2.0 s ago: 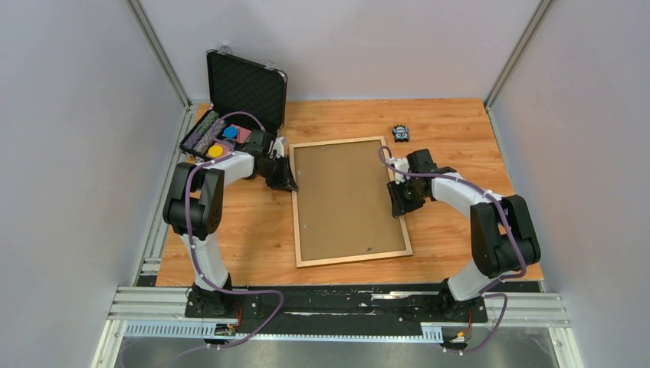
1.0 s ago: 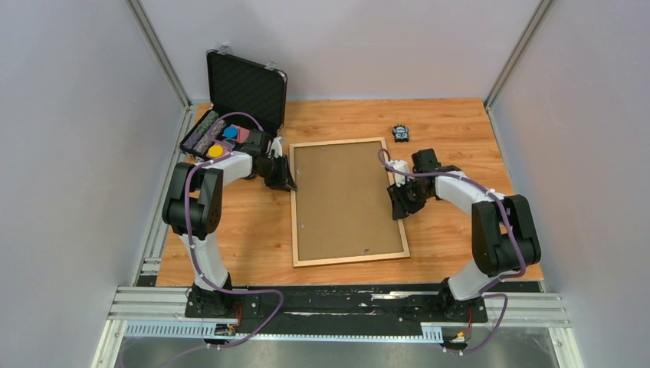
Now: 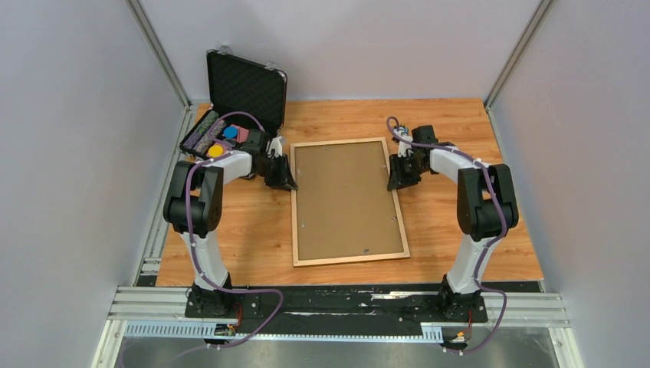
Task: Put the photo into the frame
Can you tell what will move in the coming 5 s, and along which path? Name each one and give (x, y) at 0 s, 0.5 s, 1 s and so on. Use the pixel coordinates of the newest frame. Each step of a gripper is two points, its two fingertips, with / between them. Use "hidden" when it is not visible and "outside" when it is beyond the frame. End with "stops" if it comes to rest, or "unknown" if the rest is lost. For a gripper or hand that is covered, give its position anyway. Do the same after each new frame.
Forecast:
robot's left gripper: (293, 189)/(297, 188) (299, 187)/(303, 187) (298, 183)/(312, 182) (296, 169)/(311, 169) (301, 171)/(312, 171) (303, 169)/(313, 169) (305, 168)/(310, 168) (305, 168)/(310, 168) (305, 168)/(310, 169) (303, 167)/(311, 170) (298, 172)/(315, 179)
robot's right gripper: (389, 189)/(395, 188) (397, 188)/(401, 188) (401, 192)/(405, 192) stops

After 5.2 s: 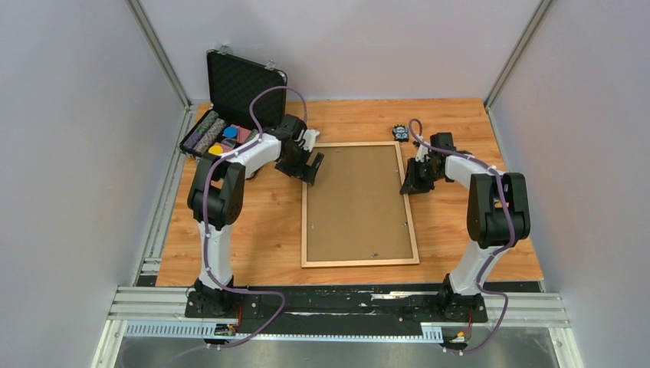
robot's left gripper: (293, 176)/(313, 185) (292, 194)/(311, 203) (295, 202)/(313, 212) (295, 202)/(313, 214) (298, 204)/(311, 213) (298, 205)/(308, 213) (297, 205)/(308, 213) (292, 195)/(311, 210) (290, 168)/(312, 183) (292, 153)/(314, 167) (300, 144)/(322, 157)

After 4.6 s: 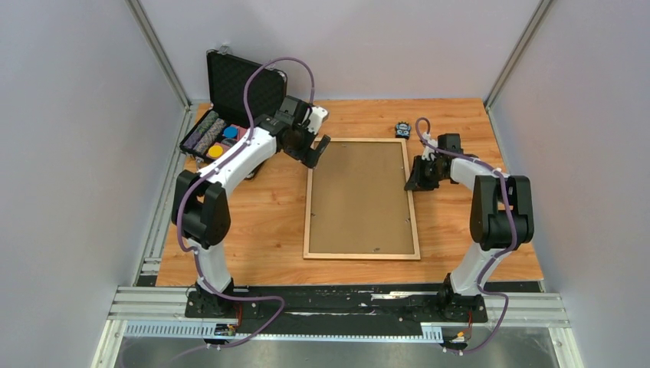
wooden picture frame: (360, 198) (360, 202) (359, 212) (359, 215) stops
robot's left gripper: (293, 150)/(315, 164) (304, 143)/(325, 156) (321, 143)/(339, 158) (328, 154)/(340, 167) (330, 153)/(339, 163) (331, 153)/(337, 161) (332, 153)/(337, 158) (333, 154)/(337, 158) (333, 154)/(338, 158) (326, 155)/(335, 162) (324, 154)/(335, 163)
robot's right gripper: (407, 188)/(410, 189) (408, 192)/(411, 192) (405, 202)/(408, 201) stops

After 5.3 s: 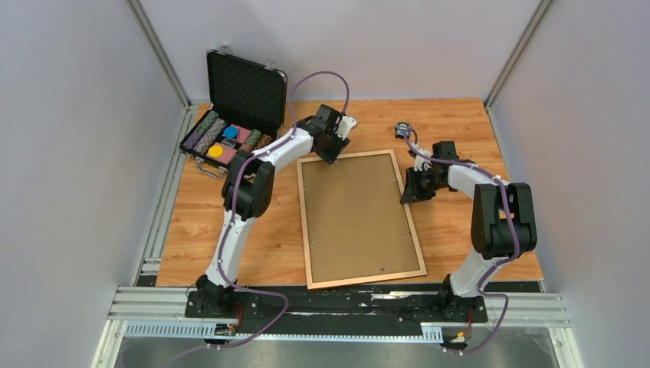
wooden picture frame: (356, 218) (356, 218) (356, 218) (356, 214) (354, 207) (356, 204) (367, 203) (376, 206) (364, 209) stops
robot's left gripper: (326, 154)/(335, 161) (326, 153)/(335, 161) (310, 150)/(326, 163) (288, 155)/(307, 169) (277, 187)/(296, 202) (278, 184)/(297, 199) (281, 165)/(299, 181) (300, 166)/(317, 179) (298, 176)/(313, 184) (296, 171)/(308, 176) (306, 162)/(316, 165)
robot's right gripper: (401, 202)/(405, 202) (401, 202)/(405, 202) (402, 202)/(405, 201) (400, 197)/(404, 197) (398, 187)/(402, 187) (398, 183)/(401, 183) (405, 174)/(407, 173) (395, 166)/(396, 164) (368, 167)/(370, 163) (357, 167)/(363, 158) (381, 168)/(391, 163)

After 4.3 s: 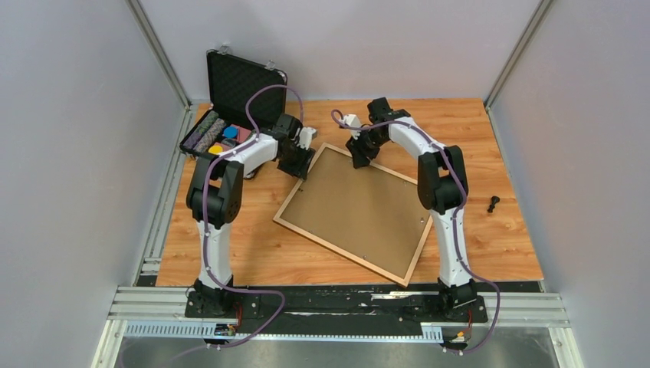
wooden picture frame: (362, 209) (362, 209) (362, 209) (357, 210) (350, 210) (349, 207) (350, 204) (351, 213) (351, 219) stops
robot's left gripper: (294, 175)/(306, 179) (302, 162)/(315, 166) (313, 164)/(313, 164) (305, 167)/(305, 167) (295, 173)/(295, 173) (293, 175)/(293, 175) (287, 184)/(287, 184) (290, 188)/(290, 188) stops
robot's right gripper: (357, 167)/(362, 159) (368, 166)/(377, 159) (406, 181)/(419, 178) (421, 201)/(436, 201) (414, 201)/(427, 204) (410, 187)/(420, 191) (399, 160)/(412, 161) (406, 183)/(424, 182) (410, 200)/(429, 199) (405, 208)/(422, 206) (406, 213)/(422, 210)

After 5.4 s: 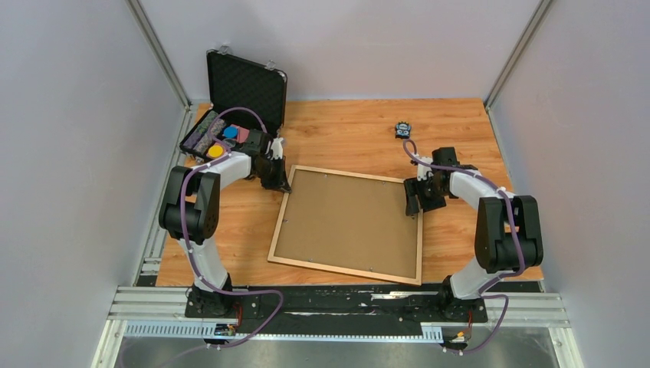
wooden picture frame: (350, 222) (350, 222) (350, 222) (350, 222) (350, 222) (350, 222) (353, 206) (356, 190) stops
robot's left gripper: (290, 191)/(290, 191) (290, 191)/(290, 191) (290, 191)/(290, 191) (289, 191)/(289, 191) (289, 191)/(289, 191) (288, 191)/(288, 191) (290, 183)/(290, 183) (292, 169)/(297, 168) (286, 168)/(305, 164) (270, 146)/(292, 151) (264, 157)/(286, 167)
robot's right gripper: (407, 213)/(422, 210) (410, 214)/(421, 211) (415, 213)/(421, 211) (414, 216)/(422, 212) (415, 210)/(425, 206) (414, 206)/(421, 205) (414, 188)/(418, 188) (413, 165)/(422, 164) (410, 158)/(430, 154) (385, 208)/(401, 192) (376, 235)/(386, 214)

